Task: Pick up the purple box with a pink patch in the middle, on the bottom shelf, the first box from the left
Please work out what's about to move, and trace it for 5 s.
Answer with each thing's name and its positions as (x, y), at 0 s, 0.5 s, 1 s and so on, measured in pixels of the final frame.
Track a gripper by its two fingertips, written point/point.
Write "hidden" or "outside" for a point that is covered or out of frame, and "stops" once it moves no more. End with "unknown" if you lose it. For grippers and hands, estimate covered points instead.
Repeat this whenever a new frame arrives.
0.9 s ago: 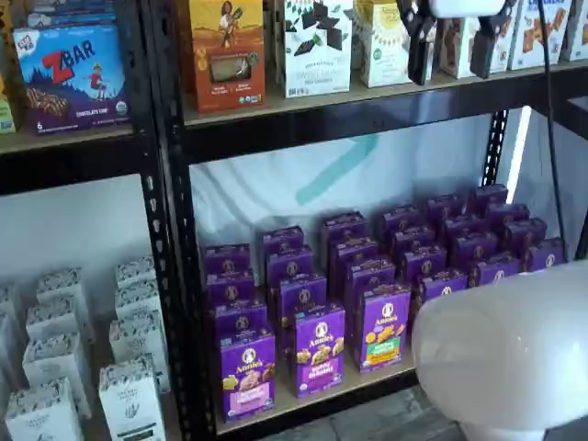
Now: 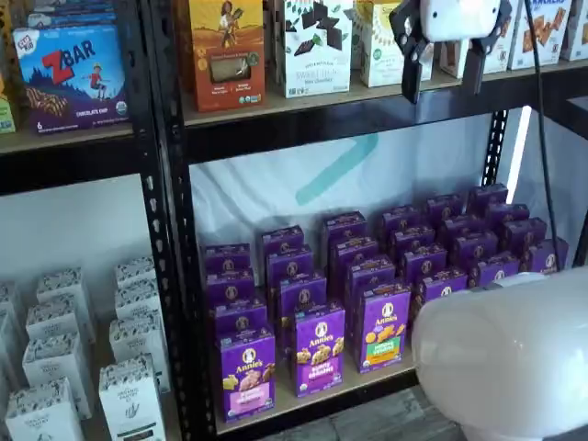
robot gripper: (412, 102)/(473, 96) (396, 145)/(454, 138) (380, 189)/(435, 180) (365, 232)/(417, 222) (355, 273)/(405, 264) (345, 305)/(394, 294) (338, 320)/(385, 309) (331, 335)/(376, 324) (322, 343)/(366, 332) (310, 341)/(353, 330) (299, 339)/(340, 329)

